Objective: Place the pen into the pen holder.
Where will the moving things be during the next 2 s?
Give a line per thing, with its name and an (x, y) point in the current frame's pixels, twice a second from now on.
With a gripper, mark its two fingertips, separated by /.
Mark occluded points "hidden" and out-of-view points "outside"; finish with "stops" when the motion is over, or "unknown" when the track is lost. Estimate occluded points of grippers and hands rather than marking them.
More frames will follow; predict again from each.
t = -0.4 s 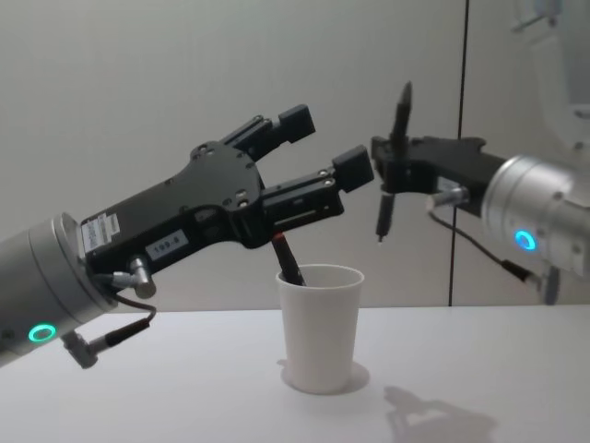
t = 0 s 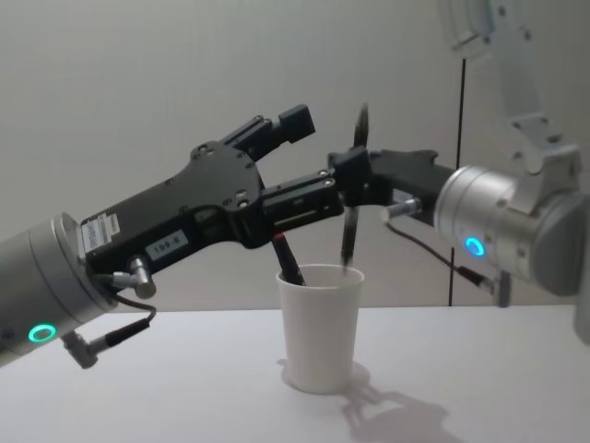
black pen: (355, 188) (294, 294) stops
right gripper: (336, 167)/(356, 163) (297, 171)/(350, 158) (286, 167)/(360, 150) stops

